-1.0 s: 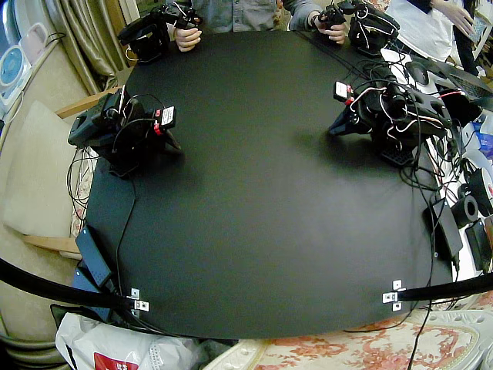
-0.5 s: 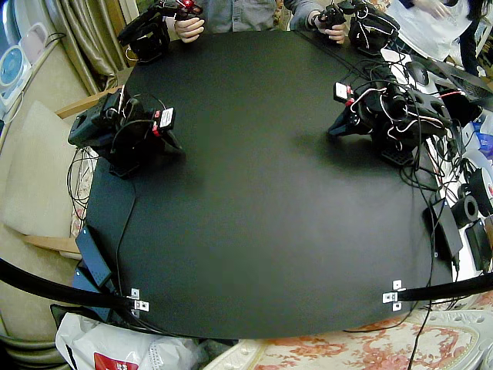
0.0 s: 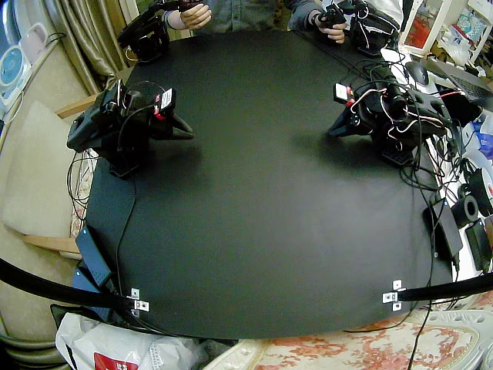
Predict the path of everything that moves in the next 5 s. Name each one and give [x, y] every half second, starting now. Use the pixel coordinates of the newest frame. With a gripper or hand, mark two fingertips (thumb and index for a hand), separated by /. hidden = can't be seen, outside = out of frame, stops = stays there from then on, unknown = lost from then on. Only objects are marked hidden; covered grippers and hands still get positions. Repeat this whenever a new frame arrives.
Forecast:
left gripper: [193, 138]/[193, 135] [198, 133]/[199, 129] [192, 140]/[193, 137] [186, 148]/[187, 145] stops
right gripper: [328, 132]/[330, 136] [328, 132]/[330, 136] [327, 84]/[328, 88] [326, 36]/[326, 40] [349, 20]/[349, 24] [387, 25]/[387, 28] [401, 24]/[401, 27] [399, 19]/[399, 23] [397, 15]/[396, 19] [380, 13]/[379, 17] [358, 12]/[357, 15]
hand on the left: [199, 5]/[208, 8] [197, 10]/[204, 16] [196, 14]/[202, 20] [195, 18]/[200, 25] stops
hand with dark navy sleeve: outside [271, 70]/[238, 62] [286, 43]/[260, 36] [301, 16]/[282, 10] outside outside outside outside outside outside outside

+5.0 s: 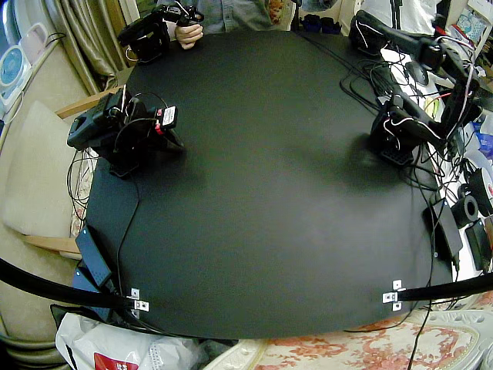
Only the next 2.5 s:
right gripper: [358, 12]/[357, 15] [381, 6]/[381, 10] [393, 5]/[392, 9] [386, 12]/[385, 15] [371, 22]/[370, 29] [320, 122]/[322, 126]

